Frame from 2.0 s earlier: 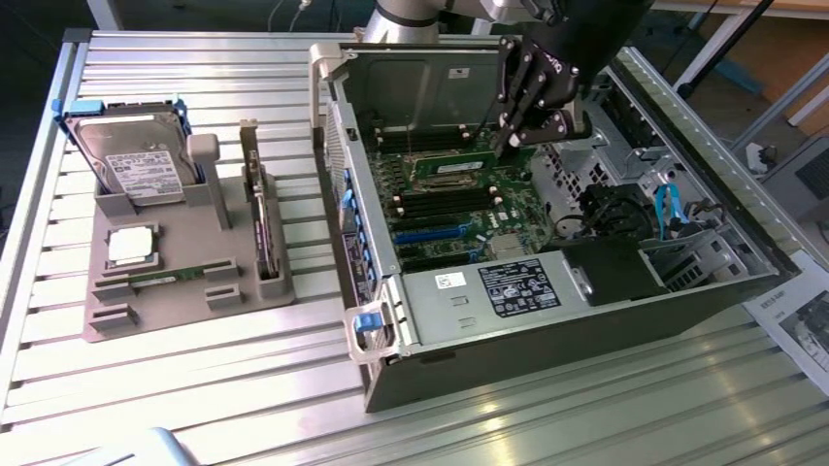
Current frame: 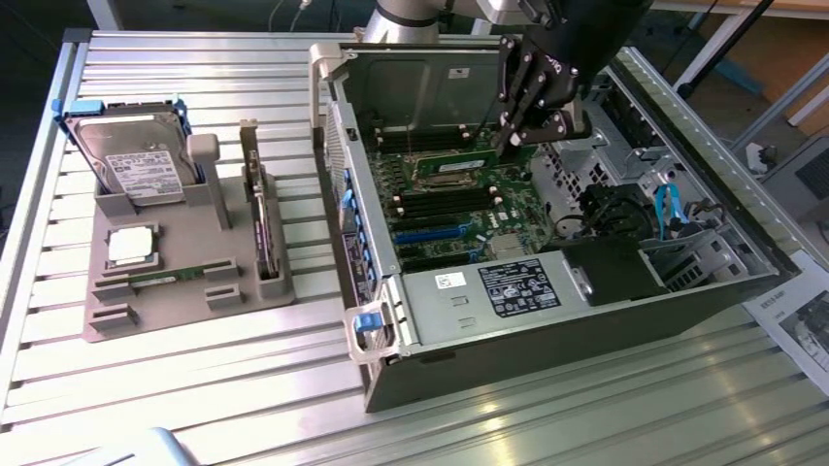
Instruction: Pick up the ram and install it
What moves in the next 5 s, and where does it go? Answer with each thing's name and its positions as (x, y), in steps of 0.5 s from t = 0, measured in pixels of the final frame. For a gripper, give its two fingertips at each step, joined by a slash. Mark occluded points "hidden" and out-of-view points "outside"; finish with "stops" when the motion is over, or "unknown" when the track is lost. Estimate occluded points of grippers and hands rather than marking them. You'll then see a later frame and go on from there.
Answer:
green RAM stick: (475, 162) (475, 162) (475, 162) (475, 162) (475, 162) (475, 161) (474, 160) (472, 156) (469, 152) (467, 148) (464, 142)
black robot gripper: (505, 158)/(501, 151) (505, 158)/(501, 151) (504, 158)/(500, 151) (504, 158)/(500, 151) (504, 158)/(500, 151) (504, 157)/(500, 151) (503, 156)/(499, 149) (500, 152)/(497, 146) (498, 148)/(494, 142) (495, 144)/(491, 138) (492, 138)/(488, 132)

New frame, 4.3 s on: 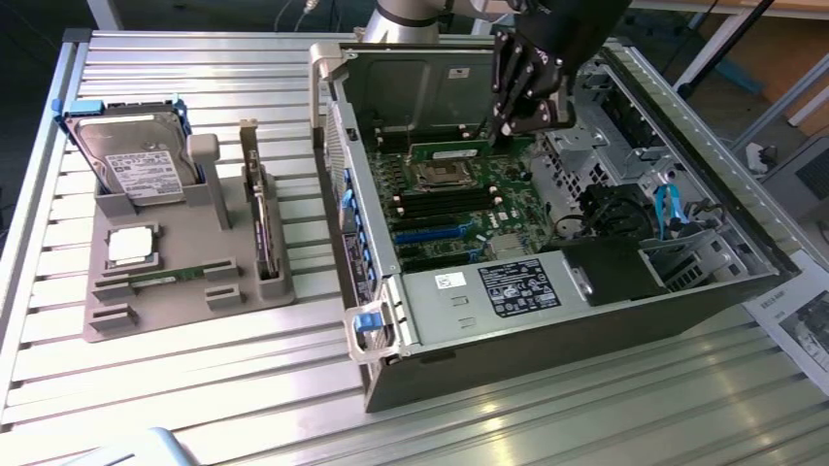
green RAM stick: (468, 150) (465, 145) (461, 139) (458, 132) (456, 126) (454, 123) (454, 121) (455, 120) (457, 120) (464, 120) (470, 120)
black robot gripper: (496, 146)/(492, 140) (493, 141)/(489, 134) (489, 135)/(485, 128) (485, 128)/(481, 122) (482, 123)/(478, 116) (480, 119)/(476, 112) (479, 117)/(476, 110) (481, 116)/(477, 110) (483, 116)/(479, 110) (489, 116)/(485, 110) (495, 116)/(491, 110)

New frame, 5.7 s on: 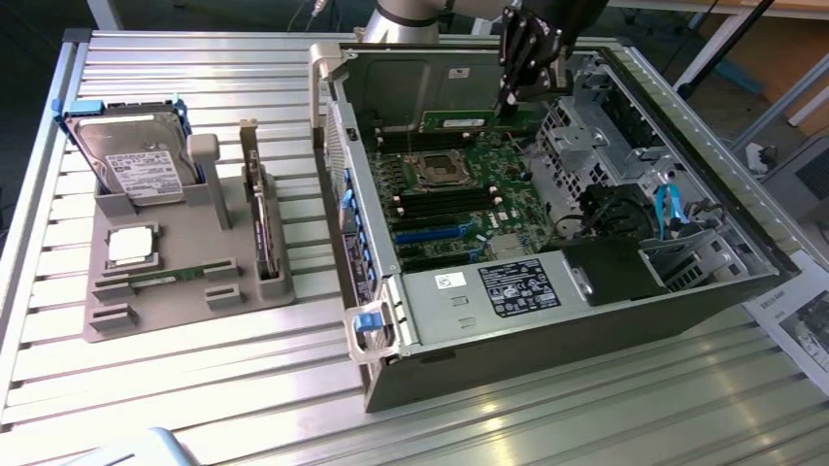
green RAM stick: (479, 120) (477, 126) (475, 131) (472, 136) (470, 141) (468, 145) (467, 149) (465, 153) (464, 156) (462, 160) (461, 164)
black robot gripper: (503, 116)/(499, 110) (500, 122)/(496, 116) (498, 128)/(494, 121) (496, 134)/(492, 127) (494, 138)/(490, 132) (492, 143)/(488, 136) (490, 147)/(486, 140) (488, 151)/(484, 144) (487, 154)/(483, 147) (486, 157)/(482, 151) (484, 161)/(480, 155)

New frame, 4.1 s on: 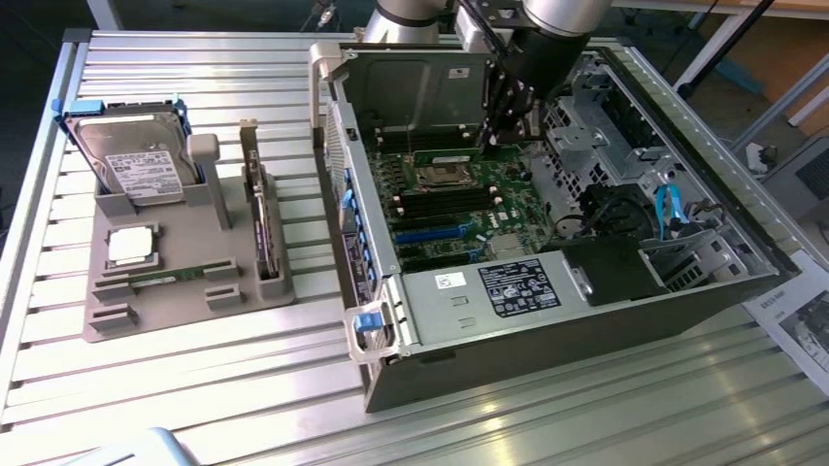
green RAM stick: (464, 157) (462, 161) (461, 164) (459, 168) (458, 171) (457, 174) (456, 176) (455, 178) (454, 180) stops
black robot gripper: (487, 154)/(483, 148) (485, 158)/(482, 152) (484, 162)/(480, 155) (482, 165)/(478, 159) (480, 169)/(476, 162) (479, 172)/(475, 165) (478, 173)/(474, 167) (477, 176)/(473, 169) (476, 179)/(472, 172) stops

